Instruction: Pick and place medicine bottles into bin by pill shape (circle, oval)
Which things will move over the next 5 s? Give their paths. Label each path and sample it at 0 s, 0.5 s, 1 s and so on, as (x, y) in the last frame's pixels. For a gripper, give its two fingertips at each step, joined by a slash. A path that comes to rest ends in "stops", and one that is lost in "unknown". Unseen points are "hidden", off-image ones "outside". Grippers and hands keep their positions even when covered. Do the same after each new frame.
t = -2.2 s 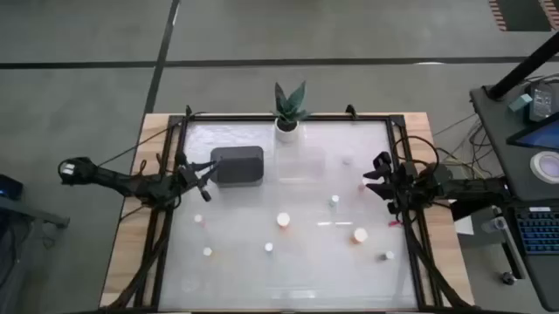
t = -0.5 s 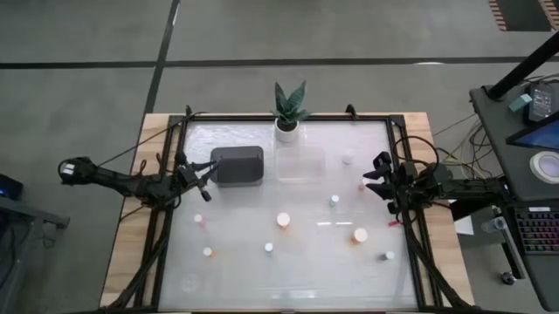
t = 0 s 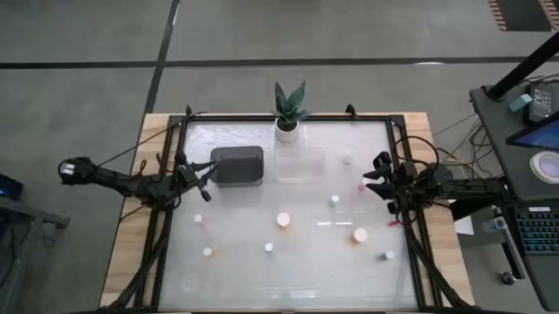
robot's left gripper: (217, 164)/(219, 167) (217, 164)/(219, 167) (217, 164)/(219, 167) (217, 164)/(219, 167) (217, 164)/(219, 167) (217, 161)/(218, 163) (217, 157)/(218, 159) (249, 164)/(250, 167) (284, 194)/(285, 197) (286, 215)/(287, 218) (286, 209)/(288, 226)
robot's right gripper: (361, 187)/(358, 178) (361, 187)/(358, 178) (361, 187)/(358, 178) (361, 187)/(358, 178) (361, 185)/(359, 177) (360, 186)/(357, 179) (358, 173)/(358, 166) (367, 167)/(367, 158) stops

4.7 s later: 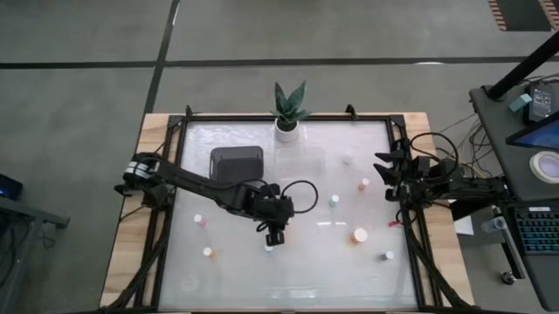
amber pill bottle with white cap: (284, 222) (284, 222) (284, 222) (284, 222) (284, 222) (278, 216) (265, 190) hidden hidden hidden hidden
robot's left gripper: (286, 215)/(287, 223) (285, 209)/(288, 227) (284, 209)/(287, 226) (283, 212)/(284, 227) (284, 213)/(286, 225) (284, 213)/(285, 224) (266, 178)/(270, 188) (232, 153)/(241, 158) (230, 158)/(239, 162) (230, 158)/(240, 163) (232, 152)/(244, 159)

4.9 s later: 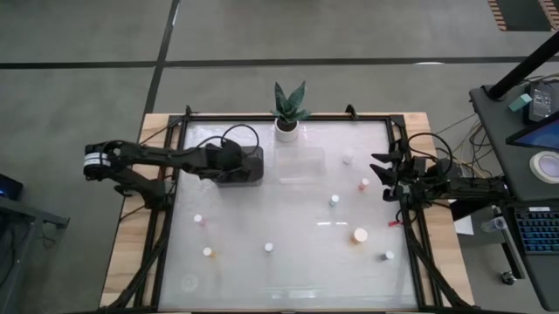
robot's left gripper: (231, 155)/(243, 161) (243, 146)/(254, 156) (274, 170)/(275, 188) (271, 161)/(274, 178) (266, 161)/(270, 177) (251, 156)/(255, 173) (248, 156)/(253, 173) stops
robot's right gripper: (364, 167)/(365, 158) (362, 168)/(362, 160) (357, 173)/(357, 167) (355, 168)/(354, 162) (335, 164)/(336, 158) (324, 173)/(328, 169) (335, 187)/(341, 183) (331, 200)/(342, 194) (327, 203)/(338, 196) stops

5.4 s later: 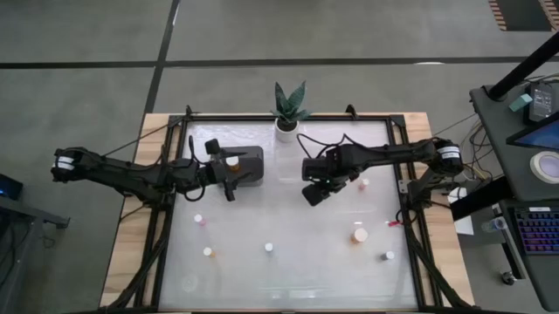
robot's right gripper: (320, 194)/(325, 190) (303, 177)/(307, 173) (290, 159)/(294, 155) (290, 158)/(294, 153) (293, 157)/(296, 153) (291, 158)/(296, 152) (290, 158)/(296, 151) (291, 156)/(298, 148) (291, 173)/(296, 165) (283, 188)/(286, 179) (301, 201)/(301, 192)

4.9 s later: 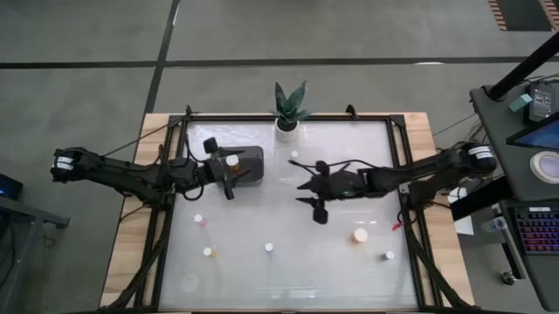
robot's left gripper: (245, 151)/(251, 167) (250, 160)/(255, 176) (261, 184)/(263, 199) (256, 206)/(263, 219) (226, 212)/(237, 222) (202, 211)/(214, 220) (198, 211)/(210, 220) (192, 213)/(202, 221) (195, 216)/(203, 222) (196, 217)/(202, 221) (199, 218)/(203, 221)
robot's right gripper: (297, 199)/(297, 189) (316, 201)/(315, 193) (325, 197)/(324, 189) stops

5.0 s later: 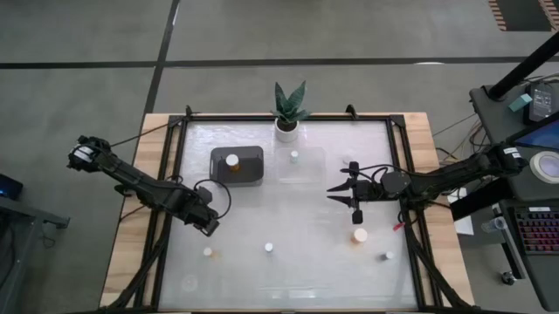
small vial of pink pills: hidden hidden hidden hidden hidden hidden (276, 205) (295, 198) (303, 195) stops
robot's left gripper: (199, 218)/(203, 221) (210, 221)/(214, 225) (241, 219)/(243, 224) (254, 207)/(255, 212) (257, 202)/(258, 207) (260, 202)/(261, 207) (269, 200)/(270, 206) (291, 191)/(290, 197) (298, 190)/(297, 196) (299, 188)/(299, 197) (295, 184)/(293, 199)
robot's right gripper: (327, 196)/(327, 192) (327, 196)/(327, 192) (327, 196)/(327, 192) (327, 197)/(327, 192) (327, 197)/(326, 193) (317, 203)/(316, 196) (307, 206)/(307, 193) (304, 203)/(303, 190) stops

